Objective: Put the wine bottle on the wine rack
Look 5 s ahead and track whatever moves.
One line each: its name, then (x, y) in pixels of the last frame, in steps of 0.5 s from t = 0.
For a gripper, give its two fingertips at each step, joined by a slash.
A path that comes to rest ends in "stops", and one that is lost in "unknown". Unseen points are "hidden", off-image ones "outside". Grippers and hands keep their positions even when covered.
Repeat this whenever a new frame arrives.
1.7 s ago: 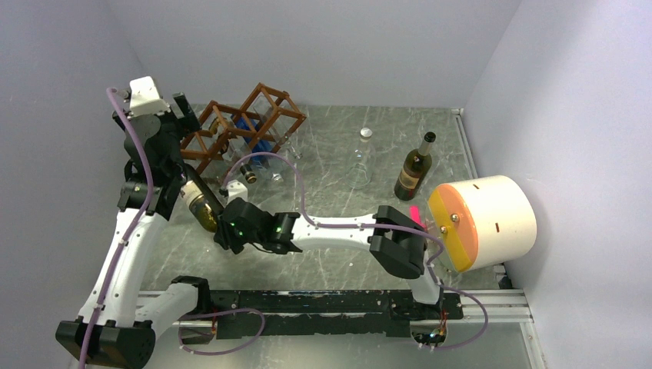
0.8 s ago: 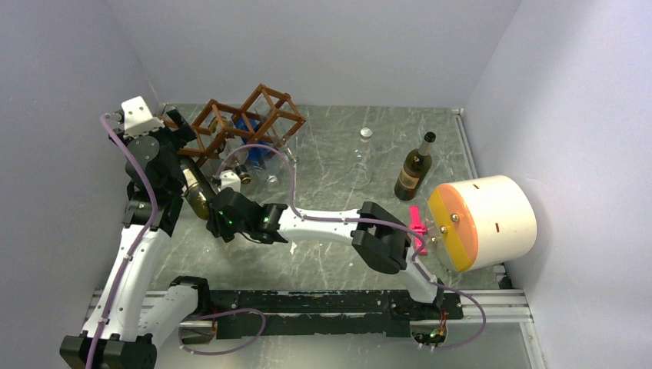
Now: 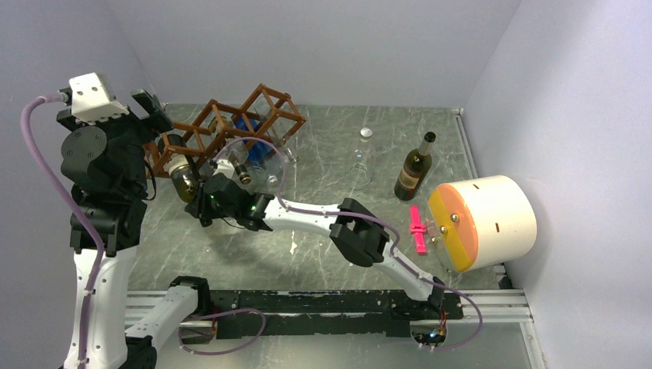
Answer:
green wine bottle with cream label: (185, 179) (181, 171) (178, 163) stops
dark wine bottle with brown label: (414, 170) (414, 170) (414, 170) (414, 170) (414, 170) (414, 170) (414, 170) (414, 170) (414, 170) (413, 173) (384, 188)
robot's left gripper: (110, 107)/(154, 95) (116, 111)/(160, 101) (117, 113)/(161, 103) (116, 109)/(161, 100) (136, 106)/(180, 104) (188, 137)/(221, 142) (197, 132)/(228, 137) (202, 118)/(233, 126) (202, 118)/(232, 127) (221, 129)/(247, 142) (260, 149)/(277, 168)
robot's right gripper: (188, 208)/(196, 207) (180, 198)/(188, 199) (176, 174)/(191, 175) (182, 178)/(199, 177) (211, 159)/(229, 155) (304, 133)/(328, 130) (374, 118)/(402, 121) (421, 115)/(448, 121) (420, 130)/(432, 132) (422, 134)/(431, 136) (404, 145)/(413, 146)

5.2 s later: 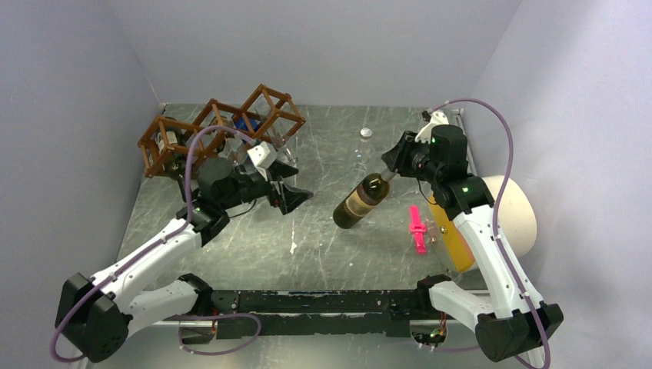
dark wine bottle with brown label: (365, 198) (350, 200) (347, 206) (346, 213) (347, 218) (349, 217) (350, 213) (342, 198) (335, 186) (329, 176) (327, 162)
robot's left gripper: (299, 171)/(313, 193) (323, 187)/(332, 212) (331, 197)/(336, 222) (341, 208)/(340, 229) (349, 209)/(347, 229) (355, 213)/(353, 232) (356, 208)/(357, 228) (341, 191)/(348, 214) (328, 174)/(333, 199) (329, 156)/(331, 179) (330, 148)/(327, 169)
robot's right gripper: (384, 156)/(392, 157) (369, 157)/(376, 157) (360, 157)/(366, 157) (357, 159)/(361, 157) (354, 162)/(357, 160) (351, 162)/(353, 158) (351, 161)/(353, 156) (353, 152)/(365, 145) (357, 158)/(372, 152) (357, 178)/(373, 172) (348, 194)/(363, 186)

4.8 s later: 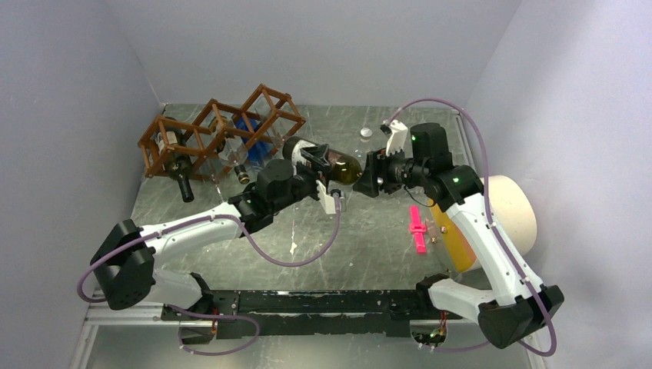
dark wine bottle with brown label: (328, 162) (326, 162) (325, 161) (327, 152) (334, 115) (289, 107) (257, 104) (245, 103) (244, 109) stops
robot's left gripper: (330, 149)/(331, 172) (331, 149)/(327, 169) (332, 148)/(327, 168) (326, 133)/(326, 160) (300, 120)/(317, 150) (221, 96)/(258, 107) (192, 110)/(229, 109) (176, 116)/(214, 110) (180, 118)/(217, 113) (182, 118)/(219, 113) (197, 116)/(233, 117)
robot's right gripper: (353, 187)/(369, 180) (346, 194)/(362, 186) (343, 196)/(352, 190) (347, 187)/(354, 183) (345, 158)/(353, 155) (323, 143)/(331, 142) (262, 144)/(270, 142) (251, 141)/(259, 139) (250, 144)/(260, 142) (245, 136)/(262, 133) (277, 115)/(297, 111)

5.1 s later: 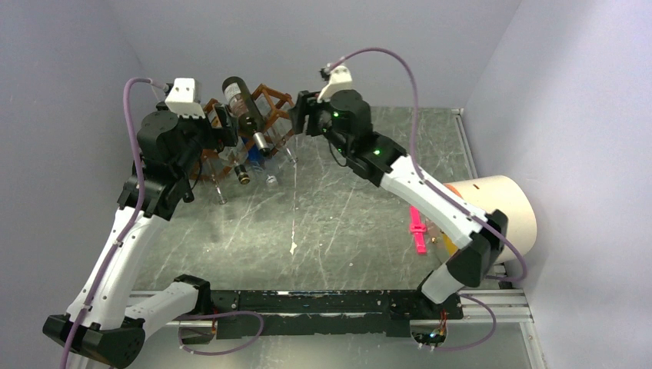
clear glass bottle with silver cap: (362, 162) (362, 162) (361, 162) (359, 164) (338, 173) (346, 183) (349, 195) (348, 201) (342, 200) (340, 196) (339, 195)
robot's left gripper: (200, 116)/(236, 118) (221, 117)/(253, 128) (225, 122)/(256, 133) (227, 126)/(257, 137) (234, 129)/(262, 139) stops
robot's right gripper: (290, 111)/(310, 107) (369, 118)/(390, 120) (358, 131)/(375, 129) (356, 138)/(367, 136) (336, 150)/(347, 149) (354, 174)/(364, 174) (360, 211)/(369, 211) (355, 232)/(364, 231) (350, 236)/(359, 234) (346, 231)/(358, 229) (343, 228)/(355, 226)

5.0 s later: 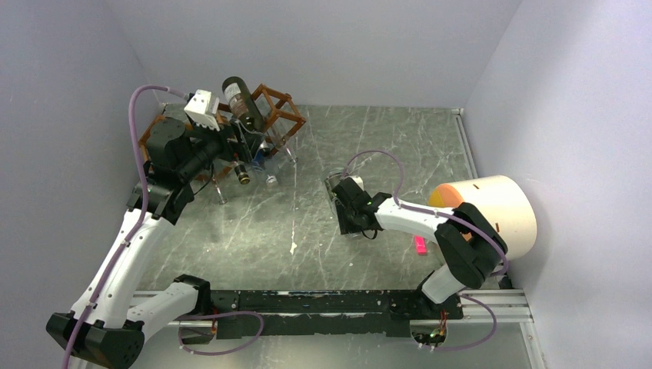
clear glass bottle with silver cap: (339, 195) (340, 194) (343, 185) (331, 145) (242, 111) (197, 119) stops
robot's left gripper: (234, 128)/(263, 135) (234, 129)/(262, 136) (229, 127)/(259, 132) (216, 122)/(245, 119) (164, 96)/(199, 90) (115, 105)/(155, 95) (114, 105)/(156, 95) (126, 105)/(167, 95) stops
robot's right gripper: (344, 229)/(356, 227) (345, 225)/(354, 224) (347, 217)/(356, 215) (332, 179)/(342, 178) (265, 144)/(276, 141) (206, 157)/(216, 154) (196, 165)/(205, 162) (192, 158)/(201, 155) (190, 149)/(203, 146) (193, 148)/(206, 146) (189, 141)/(208, 138)

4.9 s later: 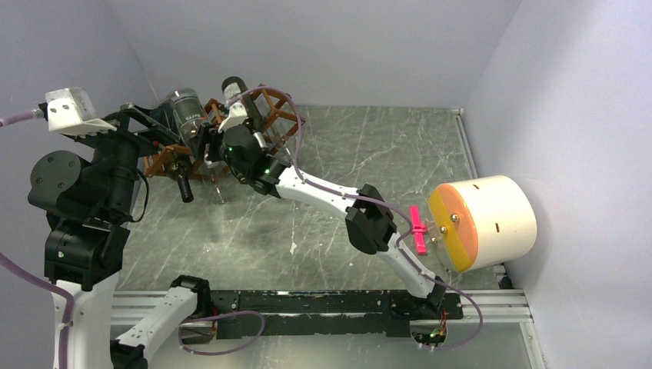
robot's left gripper: (129, 108)/(170, 99) (133, 111)/(174, 102) (140, 112)/(180, 103) (143, 113)/(183, 104) (143, 113)/(183, 104) (143, 113)/(183, 105) (145, 115)/(185, 106) (150, 122)/(186, 109) (156, 126)/(192, 113) (150, 128)/(190, 120) (149, 145)/(188, 140)
robot's right gripper: (188, 141)/(207, 138) (197, 146)/(218, 142) (201, 161)/(220, 155) (202, 167)/(218, 161) (203, 159)/(212, 156) (205, 154)/(214, 152) (206, 154)/(215, 152) (205, 158)/(215, 156) (201, 171)/(224, 169) (228, 177)/(256, 169) (321, 174)/(355, 172)

